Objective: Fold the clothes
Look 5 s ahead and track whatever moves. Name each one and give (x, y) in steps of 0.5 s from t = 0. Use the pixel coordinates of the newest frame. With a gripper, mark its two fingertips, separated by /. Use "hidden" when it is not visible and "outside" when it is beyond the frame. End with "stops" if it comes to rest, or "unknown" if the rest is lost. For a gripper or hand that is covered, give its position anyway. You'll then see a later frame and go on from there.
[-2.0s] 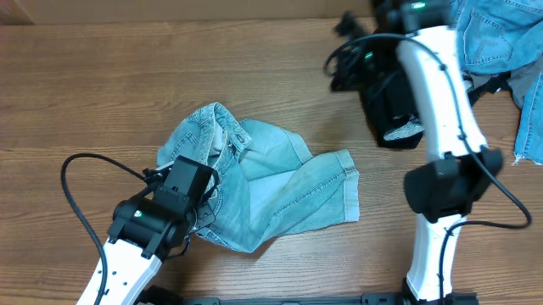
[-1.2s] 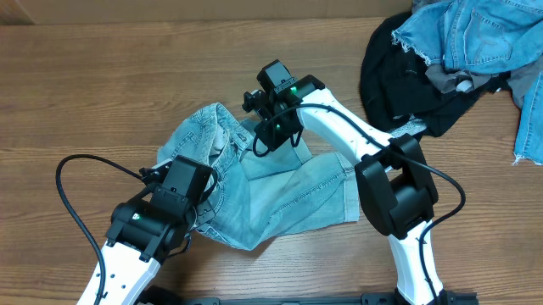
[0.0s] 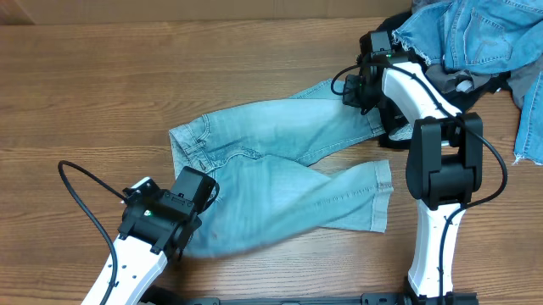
light blue denim shorts: (273, 171) (270, 176) (270, 176) (251, 164) (232, 152) (232, 152) (232, 152) (234, 153) stops
robot's left gripper: (153, 237)/(177, 218) (165, 141)/(178, 135) (207, 145)/(207, 145) (202, 128)/(202, 128) (173, 120)/(173, 120) (173, 121)/(173, 121) (173, 122)/(173, 122) (173, 122)/(173, 122) (173, 122)/(173, 122) (164, 107)/(164, 107) (198, 168)/(199, 168)
robot's right gripper: (355, 103)/(356, 103) (362, 77)/(362, 77) (407, 69)/(407, 69) (387, 121)/(387, 121) (330, 160)/(357, 162) (330, 168)/(346, 171) (334, 171)/(348, 174) (351, 199)/(351, 199) (370, 214)/(386, 218) (359, 170)/(393, 180) (368, 150)/(391, 157)

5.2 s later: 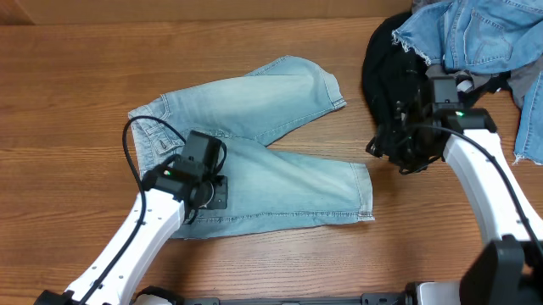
robot's left gripper: (212, 194)/(212, 194) (209, 218)/(209, 218) (206, 226)/(206, 226) (205, 226)/(205, 226) (205, 226)/(205, 226) (204, 227)/(204, 227) (185, 186)/(197, 183) (156, 266)/(183, 240) (137, 249)/(156, 208) (131, 245)/(152, 210) (150, 225)/(154, 220)
robot's right gripper: (368, 150)/(390, 158) (352, 164)/(370, 174) (341, 132)/(358, 140) (350, 157)/(371, 173) (322, 144)/(342, 154) (338, 117)/(356, 127) (388, 137)/(416, 155) (373, 170)/(398, 188) (373, 173)/(398, 191) (372, 175)/(397, 193) (377, 189)/(407, 212)

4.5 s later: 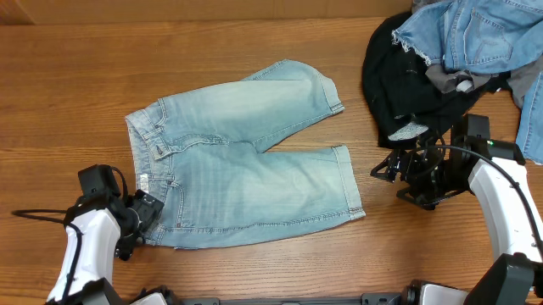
light blue denim shorts: (234, 158) (234, 158) (234, 159) (233, 161) (229, 153) (225, 144) (222, 140) stops
robot's left gripper: (132, 245)/(154, 210) (151, 224)/(154, 221) (152, 223)/(154, 221) (154, 231)/(155, 229) (129, 208)/(130, 207) (121, 188)/(122, 188) (118, 174)/(119, 173) (101, 168)/(110, 145) (106, 155)/(106, 154) (150, 158)/(150, 158) (152, 157)/(152, 157)
robot's right gripper: (372, 175)/(397, 194) (377, 191)/(407, 215) (345, 201)/(369, 215) (355, 205)/(355, 206) (364, 157)/(364, 157) (336, 90)/(336, 90) (320, 63)/(320, 63) (304, 23)/(323, 40) (344, 52)/(346, 52) (328, 79)/(328, 79) (305, 110)/(305, 110)

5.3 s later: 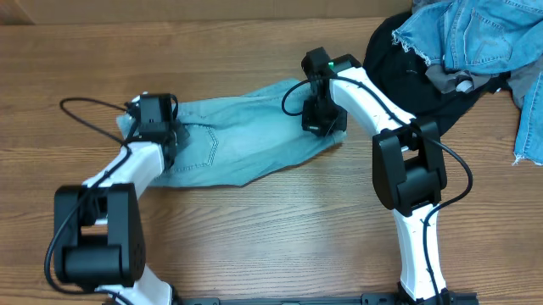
light blue denim shorts: (233, 136) (236, 135) (236, 135) (233, 136) (233, 134) (257, 123) (258, 118) (255, 119) stops
robot's left gripper: (165, 131)/(165, 131) (171, 106)/(171, 106) (175, 113)/(175, 113) (175, 112)/(175, 112) (174, 112)/(174, 112) (128, 75)/(129, 74) (146, 96)/(146, 96) (186, 138)/(186, 138) (202, 134)/(202, 134) (210, 133)/(210, 133) (217, 137)/(217, 137)
robot's right gripper: (319, 135)/(319, 135) (319, 145)/(321, 145) (330, 117)/(359, 125) (322, 130)/(345, 137) (325, 137)/(326, 137) (347, 76)/(347, 76) (256, 112)/(257, 112) (251, 120)/(251, 120) (251, 122)/(251, 122) (224, 125)/(224, 125) (211, 119)/(211, 119)

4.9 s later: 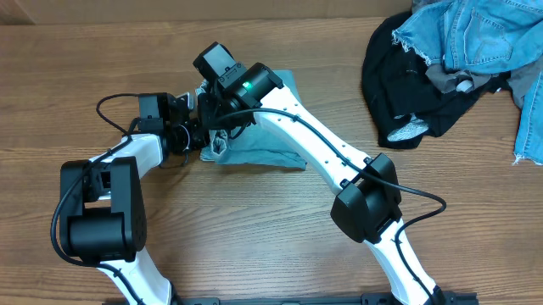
light blue denim shorts: (254, 119) (253, 119) (251, 119) (251, 119) (251, 119) (251, 119) (250, 119) (249, 119) (249, 119) (252, 119) (268, 117)
robot's left gripper: (215, 134)/(215, 134) (173, 116)/(179, 114) (191, 104)/(215, 104) (233, 113)/(244, 113) (213, 72)/(225, 72) (228, 92)/(237, 91) (205, 90)/(216, 86) (155, 119)/(193, 102) (166, 129)/(193, 112) (203, 123)/(225, 113) (249, 118)/(250, 118)
robot's right gripper: (210, 122)/(210, 122) (183, 116)/(222, 114) (333, 55)/(339, 56) (328, 93)/(328, 93) (287, 89)/(287, 89) (284, 140)/(284, 140) (291, 146)/(291, 146) (294, 143)/(294, 143) (293, 143)/(293, 143) (293, 143)/(293, 143) (299, 146)/(299, 146)

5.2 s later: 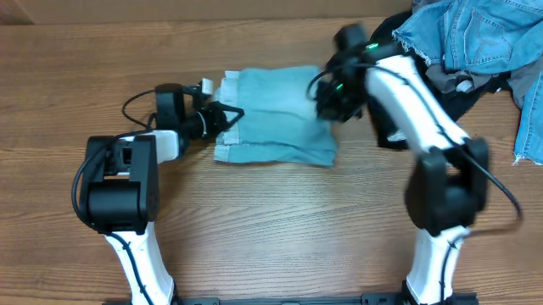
light blue denim shorts: (275, 115) (136, 88) (81, 103) (102, 91) (107, 88) stops
robot's left gripper: (241, 113)/(241, 112) (117, 91)/(117, 89) (57, 115)/(56, 113) (89, 114)/(89, 113) (98, 116)/(97, 115) (100, 148)/(96, 114) (120, 132)/(148, 121) (157, 190)/(200, 191) (154, 192)/(203, 192) (125, 203)/(176, 198) (149, 191)/(193, 192)
robot's right gripper: (320, 115)/(320, 115) (340, 91)/(340, 91) (340, 92)/(340, 92) (339, 88)/(339, 88) (337, 90)/(337, 90) (339, 98)/(339, 98) (364, 114)/(365, 114) (386, 204)/(425, 202) (379, 212)/(424, 211) stops

